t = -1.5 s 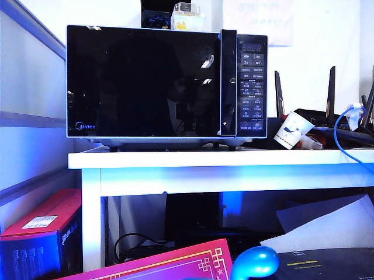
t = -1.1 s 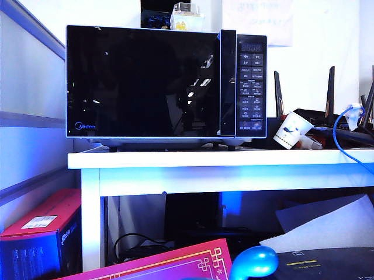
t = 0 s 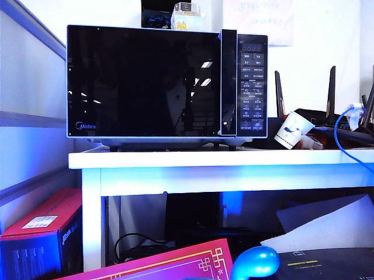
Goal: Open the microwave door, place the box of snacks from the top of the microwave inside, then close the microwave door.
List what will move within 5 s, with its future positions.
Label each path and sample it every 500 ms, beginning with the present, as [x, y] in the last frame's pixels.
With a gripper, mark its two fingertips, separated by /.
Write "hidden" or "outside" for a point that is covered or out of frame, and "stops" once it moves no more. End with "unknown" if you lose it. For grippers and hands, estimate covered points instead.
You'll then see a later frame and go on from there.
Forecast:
robot's right gripper: outside outside [230, 28]/[257, 33] [217, 60]/[244, 65] [212, 75]/[239, 79] [213, 79]/[239, 83] [212, 76]/[236, 78] [215, 77]/[234, 78] [221, 78]/[233, 79] [224, 75]/[237, 76] [212, 62]/[239, 65]

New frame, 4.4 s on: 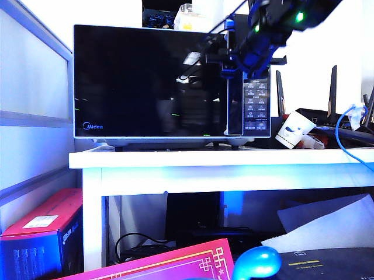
black microwave door: [158, 82] [157, 82] [158, 82] [158, 82] [157, 82] [158, 82] [158, 82] [157, 80] [157, 78] [155, 76] [153, 75]
robot's right gripper: [224, 77]/[237, 78] [212, 67]/[239, 69] [213, 37]/[240, 40] [247, 5]/[274, 7] [251, 8]/[266, 24] [239, 28]/[252, 44] [231, 30]/[243, 46] [228, 17]/[235, 39] outside/[232, 29] outside/[231, 23] outside/[222, 19]

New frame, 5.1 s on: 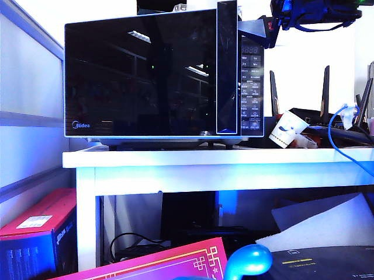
black microwave door: [152, 75] [152, 75] [152, 75] [155, 77] [156, 77] [157, 78] [156, 76] [152, 73] [146, 71] [139, 70] [131, 70]
robot's left gripper: outside [151, 12]/[151, 12] [157, 30]/[157, 30] [159, 31]/[159, 31] [159, 32]/[159, 32] [159, 32]/[159, 32] [160, 30]/[160, 30] [156, 6]/[156, 6] outside outside outside
robot's right gripper: outside/[222, 19] outside/[222, 19] outside/[222, 20] outside/[234, 22] outside/[258, 16] [240, 3]/[248, 25] outside/[237, 25] outside/[235, 4] outside outside outside

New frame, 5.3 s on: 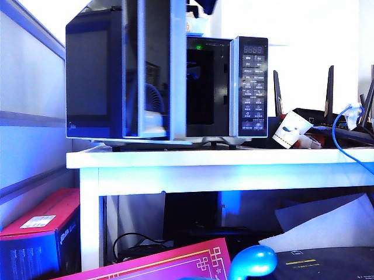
black microwave door: [127, 69] [107, 70] [69, 71] [48, 72] [52, 72] [59, 72] stops
robot's left gripper: outside [140, 9]/[140, 9] [137, 16]/[137, 16] [137, 17]/[137, 17] [137, 16]/[137, 16] [137, 15]/[137, 15] [135, 8]/[135, 8] [133, 1]/[133, 1] stops
robot's right gripper: outside outside outside outside outside outside outside outside/[203, 4] [172, 9]/[203, 15] [170, 23]/[201, 27] [175, 25]/[196, 28]

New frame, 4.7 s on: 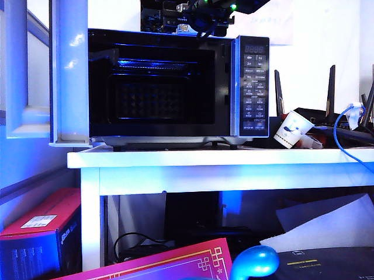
clear plastic snack box: [190, 20] [190, 20] [190, 20] [190, 18] [192, 11] [194, 1] hidden hidden hidden [191, 1] [193, 11]
robot's right gripper: [170, 24]/[201, 28] [175, 25]/[196, 28] [175, 25]/[195, 28] [177, 23]/[197, 24] [182, 7]/[203, 8] outside outside outside outside outside outside

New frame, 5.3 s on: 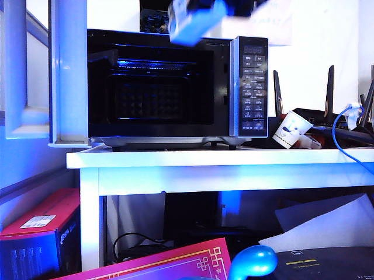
clear plastic snack box: [195, 18] [186, 56] [178, 77] [169, 88] [161, 91] [161, 99] [163, 101] [165, 107] [165, 112] stops
robot's right gripper: [186, 4]/[208, 9] [176, 52]/[197, 54] [171, 71]/[192, 74] [160, 84]/[179, 87] [153, 91]/[171, 93] [152, 103]/[170, 104] [155, 102]/[173, 103] [147, 101]/[175, 103] [147, 96]/[176, 98] [155, 72]/[185, 76] [164, 99]/[182, 102]

